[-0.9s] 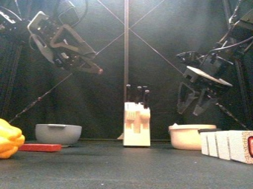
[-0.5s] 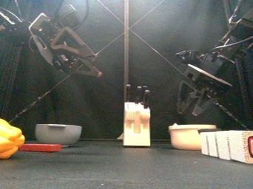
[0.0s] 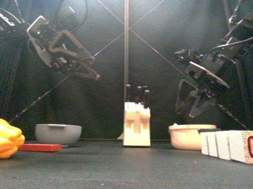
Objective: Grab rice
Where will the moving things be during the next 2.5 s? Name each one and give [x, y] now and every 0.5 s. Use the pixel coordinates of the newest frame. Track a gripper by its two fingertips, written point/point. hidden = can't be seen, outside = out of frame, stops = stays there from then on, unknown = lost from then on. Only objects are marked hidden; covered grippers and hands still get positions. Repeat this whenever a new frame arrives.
right gripper: [178, 114]/[191, 117] [177, 119]/[188, 122] [178, 124]/[189, 127] [177, 130]/[188, 133] [177, 132]/[187, 135] [177, 134]/[186, 136]

